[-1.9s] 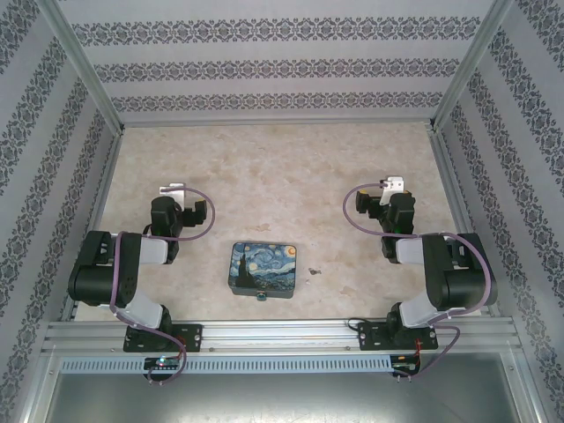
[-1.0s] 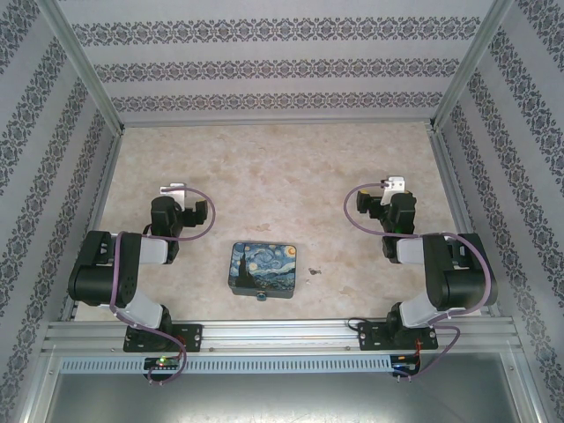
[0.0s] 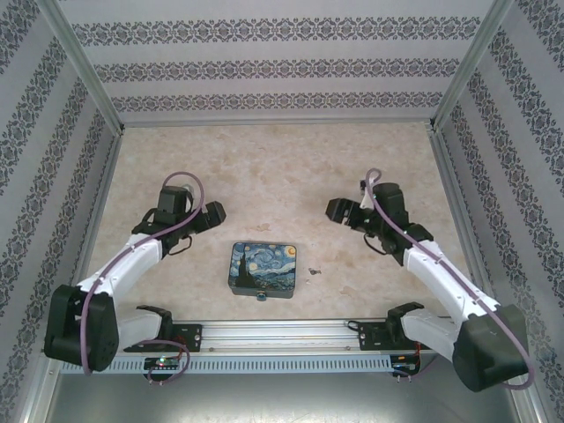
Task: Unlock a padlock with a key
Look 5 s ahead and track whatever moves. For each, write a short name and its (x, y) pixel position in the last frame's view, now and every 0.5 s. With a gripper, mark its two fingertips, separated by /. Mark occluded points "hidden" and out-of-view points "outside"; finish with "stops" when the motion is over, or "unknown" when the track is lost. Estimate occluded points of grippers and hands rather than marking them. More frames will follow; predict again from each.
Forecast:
Starry Night tin box: (263, 270) (263, 268) (263, 266) (270, 251) (281, 219) stops
small blue padlock: (262, 297) (263, 295) (264, 293) (270, 277) (280, 242) (280, 241) stops
robot's left gripper: (194, 221)/(220, 210) (217, 244)/(241, 236) (229, 255)/(249, 248) (242, 239)/(262, 231) (256, 205)/(277, 197) (256, 202)/(279, 194) (241, 193)/(264, 185) (231, 219)/(256, 213) (227, 218)/(251, 209) (228, 220)/(252, 211) (234, 225)/(257, 216)
robot's right gripper: (329, 204)/(348, 210) (295, 244)/(313, 247) (287, 248)/(296, 249) (291, 227)/(298, 229) (303, 195)/(309, 198) (294, 189)/(311, 199) (313, 211)/(332, 220) (305, 236)/(323, 241) (291, 225)/(308, 230) (296, 219)/(314, 225) (312, 255)/(327, 257)

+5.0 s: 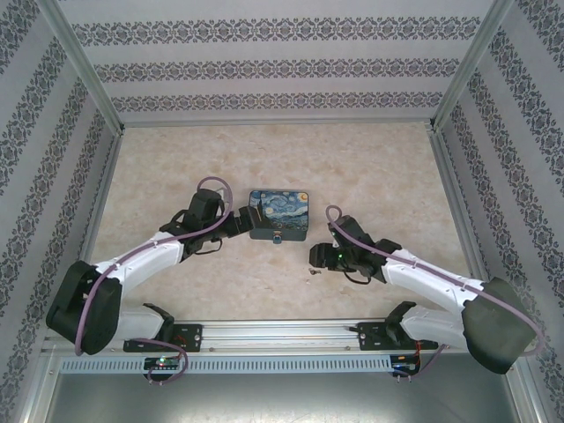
small keys on a ring: (315, 271) hidden hidden hidden (294, 263) (294, 262) hidden hidden hidden hidden hidden
robot's left gripper: (234, 225)/(257, 216) (238, 224)/(261, 215) (238, 224)/(261, 215) (239, 225)/(262, 215) (241, 225)/(263, 214) (241, 225)/(263, 214) (242, 225)/(265, 214) stops
robot's right gripper: (312, 255)/(327, 257) (305, 267)/(317, 266) (303, 268)/(306, 267) (302, 265)/(302, 265) (295, 258)/(295, 258) (292, 260)/(301, 261) (294, 254)/(309, 258) (294, 258)/(306, 265) (290, 254)/(302, 262) (291, 256)/(301, 262) (295, 260)/(300, 263)

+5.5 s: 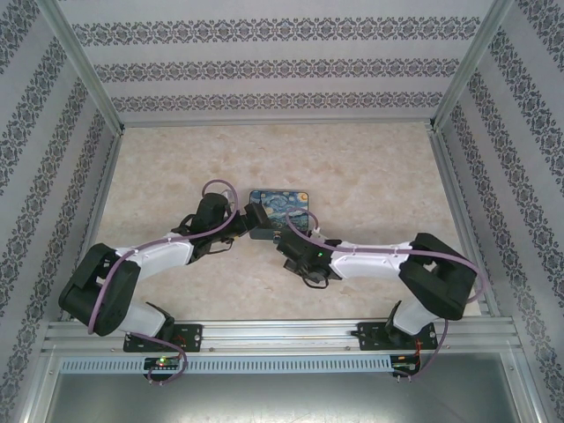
robot's left gripper: (246, 226)/(266, 212) (250, 232)/(270, 219) (253, 235)/(273, 222) (254, 236)/(274, 223) (257, 235)/(277, 221) (257, 232)/(275, 218) (252, 228)/(270, 214) (252, 233)/(271, 219) (256, 239)/(276, 226) (269, 234)/(285, 215) (265, 229)/(280, 208)
robot's right gripper: (296, 262)/(296, 262) (303, 256)/(303, 256) (296, 260)/(313, 267) (294, 259)/(309, 271) (298, 264)/(312, 275) (304, 269)/(311, 275) (301, 269)/(301, 270) (302, 266)/(303, 266) (307, 256)/(308, 256) (298, 238)/(299, 238) (293, 230)/(298, 232)

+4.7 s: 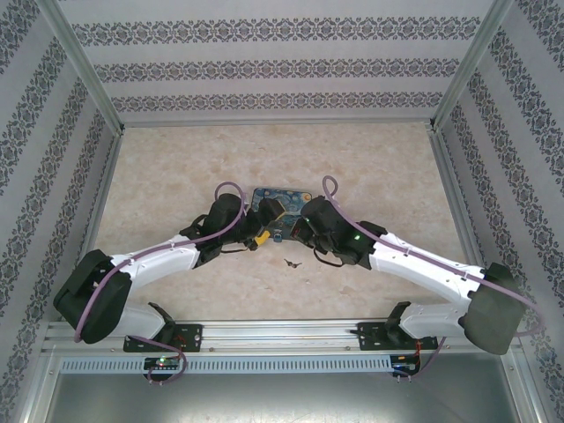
small keys on a ring: (293, 263) (293, 263) (293, 263) hidden hidden hidden hidden hidden hidden (294, 233) (294, 231)
robot's left gripper: (271, 232)/(285, 210) (249, 222)/(264, 200) (226, 218)/(241, 195) (228, 219)/(242, 196) (228, 220)/(243, 198) (228, 220)/(243, 198) (229, 220)/(243, 198) (231, 222)/(245, 200) (251, 225)/(266, 206) (277, 223)/(284, 214) (290, 224)/(295, 218)
robot's right gripper: (296, 226)/(296, 226) (286, 243)/(299, 243) (276, 253)/(288, 248) (280, 262)/(290, 256) (282, 263)/(291, 257) (285, 264)/(293, 259) (287, 262)/(288, 261) (289, 261)/(289, 261) (291, 246)/(291, 246) (297, 232)/(298, 232) (298, 231)/(298, 231)

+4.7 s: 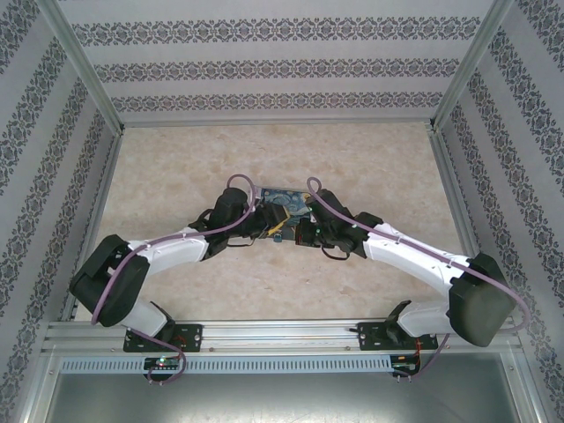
small keys on a ring: (293, 232) (294, 231) (294, 231) (294, 231) (296, 219) (298, 199) (300, 181) (301, 174) stops
robot's left gripper: (284, 221)/(290, 214) (291, 223)/(296, 218) (294, 225)/(297, 221) (296, 225)/(297, 224) (299, 223)/(299, 223) (296, 182)/(296, 182) (298, 165)/(298, 165) (299, 157)/(299, 157) stops
robot's right gripper: (297, 231)/(298, 231) (297, 230)/(298, 230) (297, 230)/(297, 230) (296, 230)/(297, 230) (299, 228)/(303, 229) (319, 194)/(329, 201) (315, 166)/(319, 170) (306, 161)/(308, 163) (303, 161)/(305, 162) (302, 163)/(303, 164) (301, 166)/(301, 167)

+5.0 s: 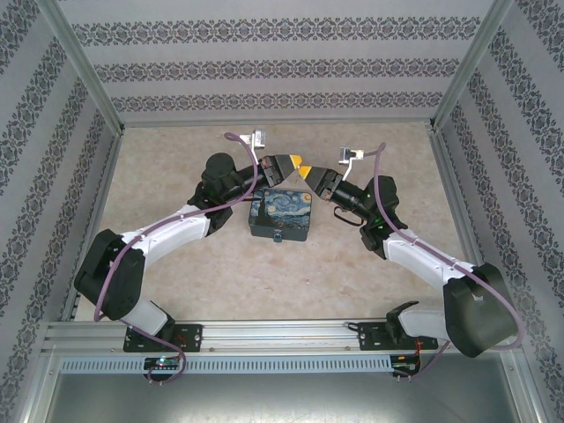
small keys on a ring: (300, 174) (300, 174) (293, 196) (285, 219) (281, 238) (283, 238) (286, 230) (289, 220) stops
robot's left gripper: (300, 157)/(300, 157) (299, 158)/(299, 158) (295, 160)/(300, 157) (264, 175)/(277, 169) (248, 234)/(265, 228) (249, 231)/(266, 226) (254, 236)/(272, 231) (268, 246)/(285, 248) (271, 240)/(286, 245) (276, 237)/(290, 243) (284, 233)/(299, 238)
robot's right gripper: (301, 166)/(301, 167) (302, 167)/(302, 167) (302, 167)/(302, 167) (293, 198)/(293, 198) (280, 238)/(280, 238) (290, 232)/(291, 232) (288, 225)/(288, 225) (295, 207)/(296, 208) stops

